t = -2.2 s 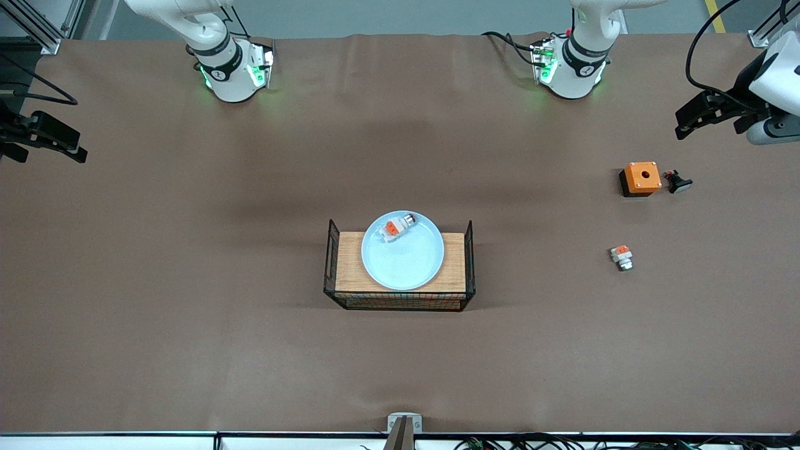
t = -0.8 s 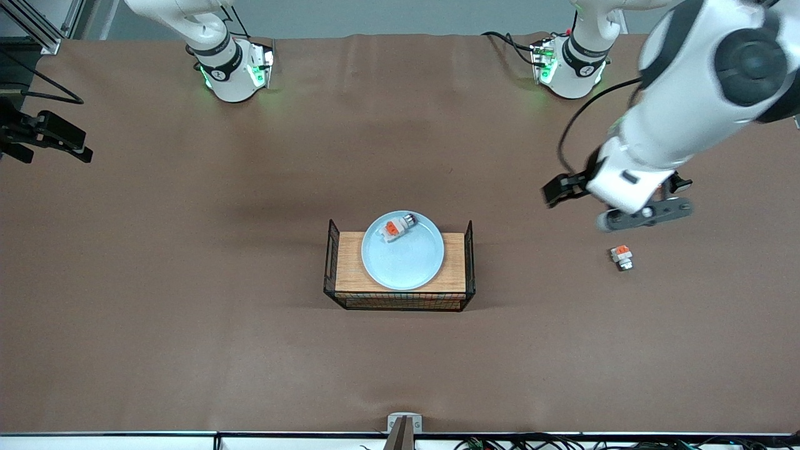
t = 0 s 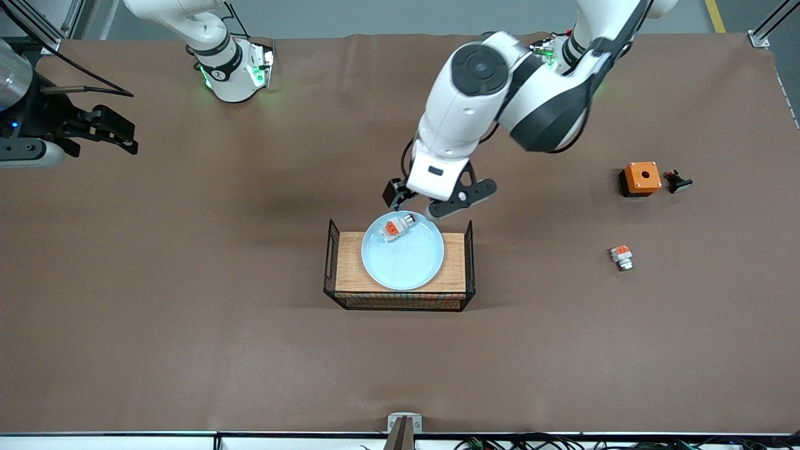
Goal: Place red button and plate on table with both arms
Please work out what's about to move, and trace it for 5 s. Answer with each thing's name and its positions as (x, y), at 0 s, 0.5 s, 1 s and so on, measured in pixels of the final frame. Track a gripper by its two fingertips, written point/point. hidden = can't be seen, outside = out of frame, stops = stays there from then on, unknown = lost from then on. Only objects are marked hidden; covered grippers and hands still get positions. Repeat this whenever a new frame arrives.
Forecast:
robot's left gripper: (398, 206)/(436, 191) (386, 230)/(420, 213) (387, 233)/(420, 216) (385, 227)/(422, 223) (388, 221)/(422, 237) (389, 219)/(414, 245) (383, 220)/(403, 245) (386, 225)/(401, 244) (385, 225)/(396, 237) (432, 186)/(448, 198) (569, 209)/(590, 216)
robot's right gripper: (80, 152)/(133, 149) (115, 141)/(167, 144) (133, 136)/(185, 141) (133, 136)/(185, 141) (132, 137)/(183, 142) (130, 137)/(181, 143) (130, 137)/(181, 143) (130, 137)/(181, 143) (135, 135)/(186, 142) (189, 131)/(237, 142) (274, 119)/(309, 144)

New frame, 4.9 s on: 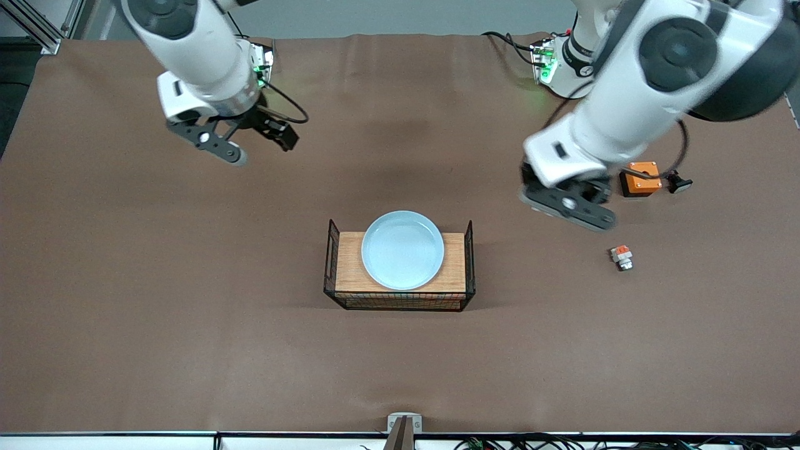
red and white push button: hidden (640, 224) (671, 238) (663, 249) (652, 254) stops
robot's left gripper: (536, 197)/(557, 206) (632, 228)/(653, 231) (659, 245)/(676, 244) (658, 258)/(672, 257) (647, 262)/(661, 261) (657, 262)/(689, 258) (695, 247)/(739, 243) (747, 227)/(798, 221) (760, 176)/outside (731, 154)/(786, 148) (716, 148)/(769, 144)
robot's right gripper: (248, 125)/(288, 146) (333, 118)/(353, 151) (367, 153)/(376, 186) (385, 181)/(393, 214) (388, 190)/(397, 222) (393, 197)/(402, 228) (393, 201)/(401, 229) (396, 209)/(400, 225) (398, 215)/(400, 221) stops

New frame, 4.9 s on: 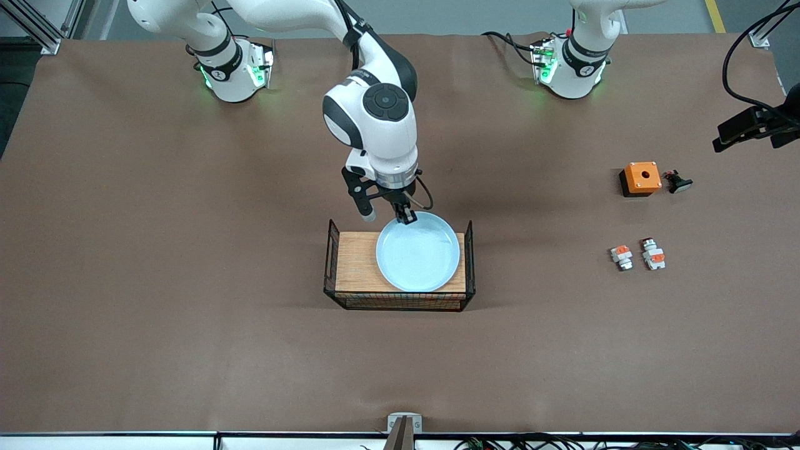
light blue plate: (418, 251) (410, 237) (389, 208) (305, 208) (220, 209) (204, 224) (197, 241) (201, 244) stops
robot's left gripper: (717, 148)/(771, 144) (709, 148)/(763, 145) (706, 150)/(759, 147) (704, 150)/(757, 148) (700, 150)/(754, 148) (700, 150)/(753, 149) (696, 153)/(749, 152) stops
robot's right gripper: (401, 219)/(402, 220) (392, 203)/(392, 203) (365, 170)/(366, 171) (276, 157)/(277, 158) (171, 190)/(172, 191) (158, 221)/(159, 222) (156, 238)/(157, 238) (165, 242)/(166, 242) (166, 245)/(171, 246) (155, 245)/(180, 248) (132, 238)/(166, 243)

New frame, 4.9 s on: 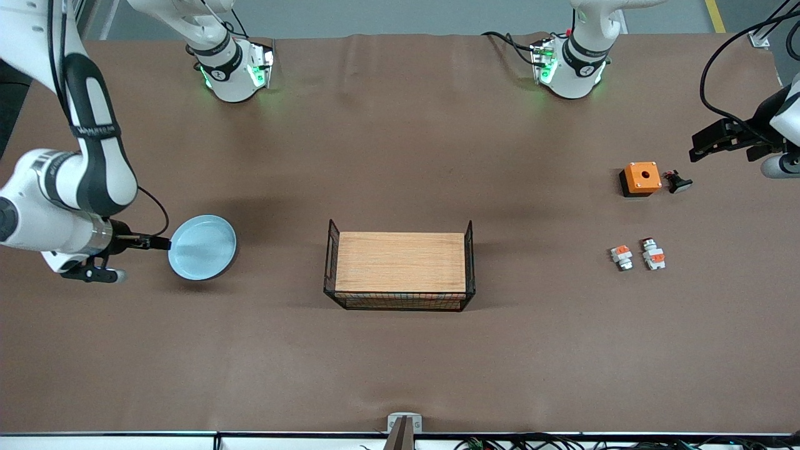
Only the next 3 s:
robot's left gripper: (693, 158)/(746, 157) (693, 158)/(746, 157) (693, 158)/(746, 157) (693, 158)/(746, 157) (693, 158)/(745, 157) (678, 157)/(733, 157) (674, 154)/(729, 156)
robot's right gripper: (134, 242)/(167, 245) (128, 211)/(166, 216) (76, 173)/(121, 177) (29, 150)/(78, 156) (32, 151)/(82, 157) (43, 153)/(93, 156) (43, 153)/(93, 157)

